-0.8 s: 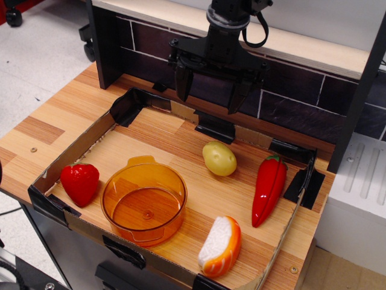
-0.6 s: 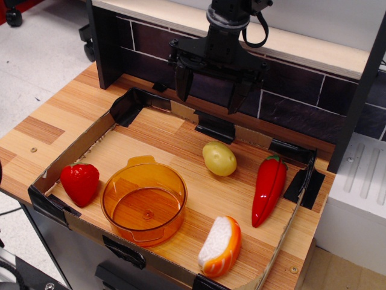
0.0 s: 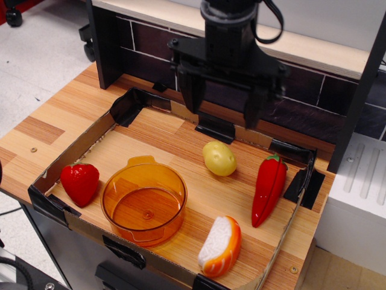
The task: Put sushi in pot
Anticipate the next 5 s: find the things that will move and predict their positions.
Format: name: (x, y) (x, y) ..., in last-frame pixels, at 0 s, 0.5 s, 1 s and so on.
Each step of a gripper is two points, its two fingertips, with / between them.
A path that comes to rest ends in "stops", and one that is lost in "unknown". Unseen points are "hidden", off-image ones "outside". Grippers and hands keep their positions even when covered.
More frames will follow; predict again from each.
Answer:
salmon sushi piece: (220, 246) (220, 246) (220, 246) (219, 246) (214, 244) (212, 238) (226, 214) (179, 175) (149, 170) (133, 183) (134, 194)
black robot gripper: (193, 112)/(250, 127) (184, 157)/(241, 175) (179, 197)/(234, 217) (182, 220)/(235, 241) (188, 235)/(234, 255) (194, 235)/(233, 252) (205, 210)/(251, 225) (163, 172)/(204, 187) (134, 168)/(170, 183) (118, 181)/(151, 197) (120, 191)/(152, 207)

